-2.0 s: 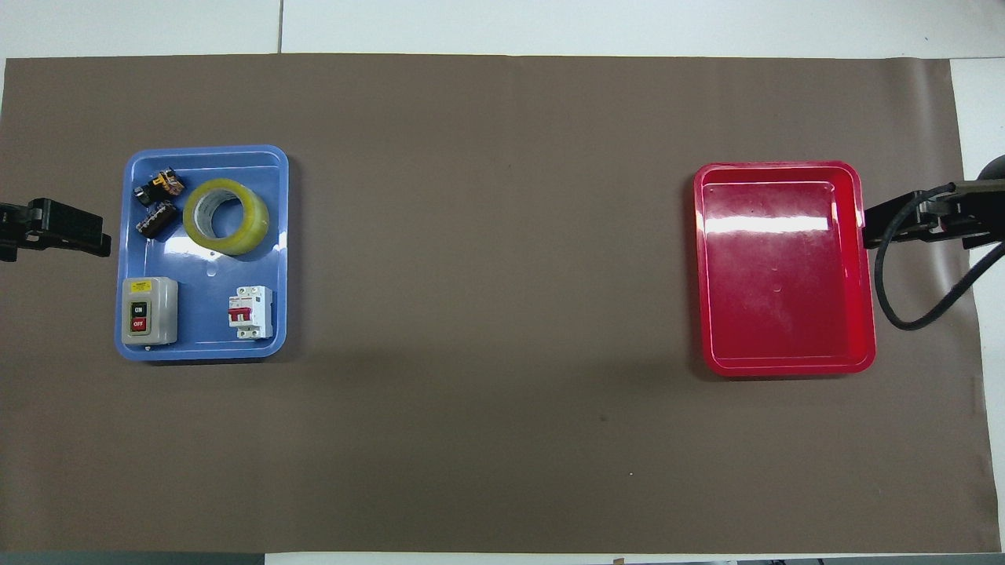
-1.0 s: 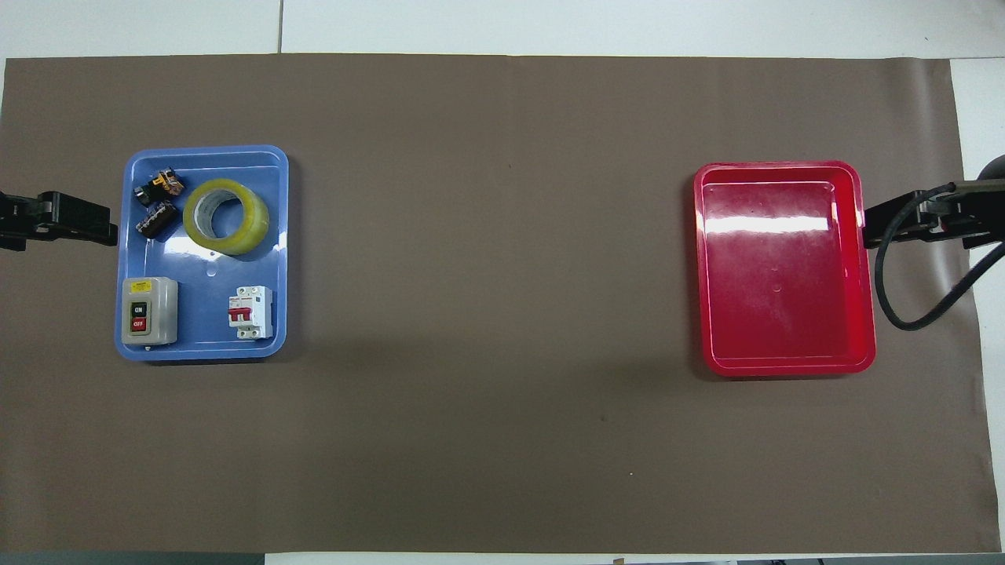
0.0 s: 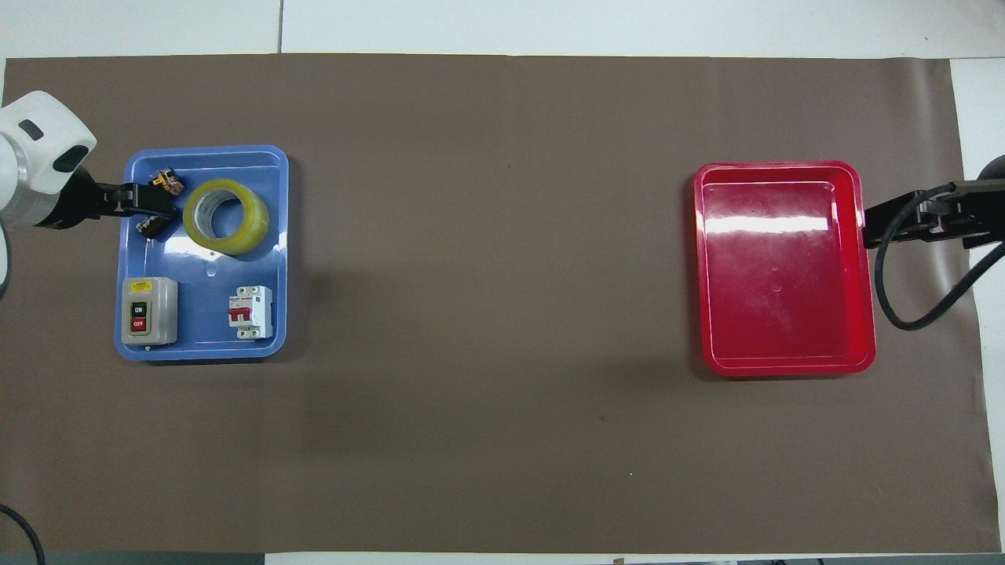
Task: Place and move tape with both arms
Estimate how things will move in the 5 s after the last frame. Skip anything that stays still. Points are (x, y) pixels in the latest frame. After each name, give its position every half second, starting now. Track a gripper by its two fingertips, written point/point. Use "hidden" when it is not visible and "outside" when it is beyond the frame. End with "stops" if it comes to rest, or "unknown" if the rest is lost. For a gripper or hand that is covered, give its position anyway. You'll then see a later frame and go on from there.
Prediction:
yellow tape roll: (226, 217) (226, 217) (226, 217) (226, 217) (225, 219) (203, 213) (294, 209) (426, 234) (480, 251) hidden (515, 279)
robot's left gripper: (166, 206)/(98, 208) (189, 205)/(129, 209) (201, 214)/(147, 225) (206, 222)/(157, 234) (199, 223)/(187, 227) (177, 217)/(165, 221) (253, 211)/(239, 216) (409, 241)/(397, 247) (480, 265)/(468, 270) (492, 284)/(481, 288) (488, 251)/(442, 272)

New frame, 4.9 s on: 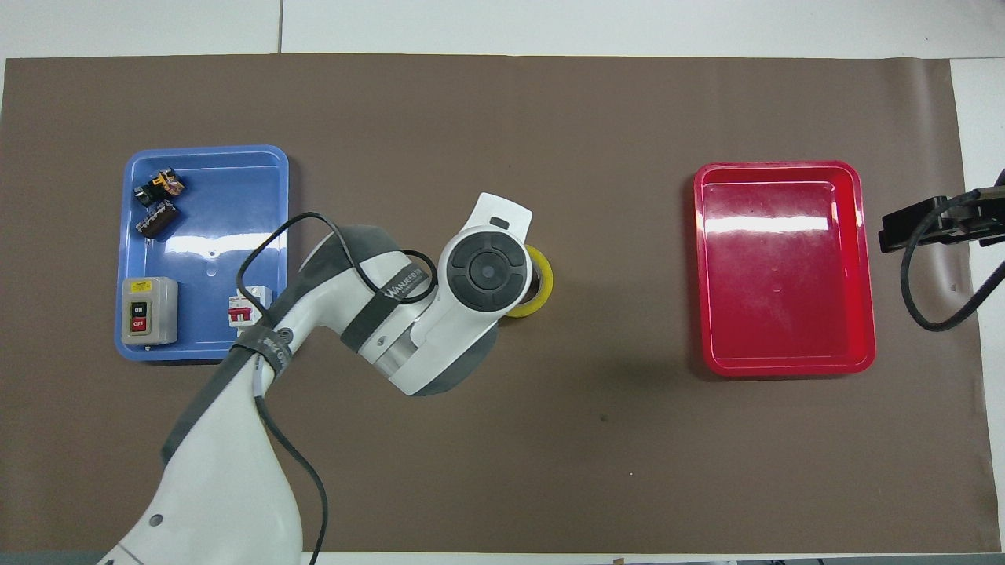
yellow tape roll: (515, 279) (515, 279) (515, 279) (515, 279) (515, 279) (515, 279) (515, 279) (535, 264) (609, 234) (753, 227) (783, 255)
robot's left gripper: (494, 261)/(453, 279) (361, 208)/(297, 233) (198, 216)/(123, 234) (110, 206)/(26, 224) (109, 218)/(25, 235) (108, 226)/(24, 238) (104, 241)/(18, 252) (107, 251)/(21, 262) (108, 252)/(22, 262) (107, 252)/(22, 261) (106, 251)/(20, 254)
robot's right gripper: (983, 234)/(889, 240) (979, 235)/(886, 241) (855, 225)/(771, 245) (653, 241)/(587, 256) (584, 251)/(528, 264) (571, 255)/(519, 269) (567, 266)/(526, 278) (557, 265)/(545, 269) (651, 219)/(637, 222) (786, 214)/(773, 219) (812, 238)/(800, 243)

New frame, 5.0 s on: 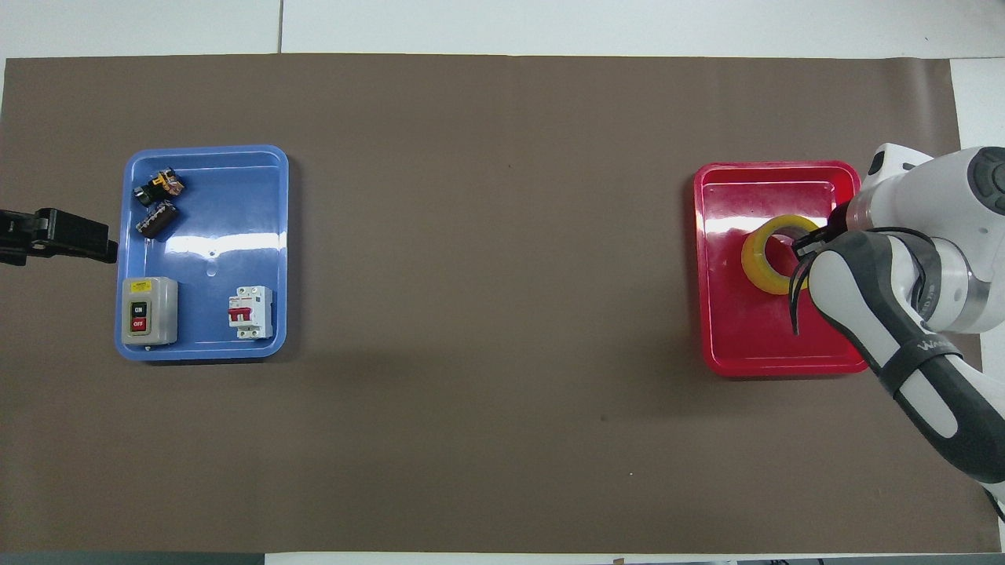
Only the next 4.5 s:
robot's right gripper: (812, 239)/(800, 244) (809, 250)/(798, 256) (817, 244)/(789, 258) (823, 217)/(763, 228) (874, 210)/(800, 206) (971, 238)/(881, 225) (984, 246)/(889, 235) (992, 239)/(895, 235) stops

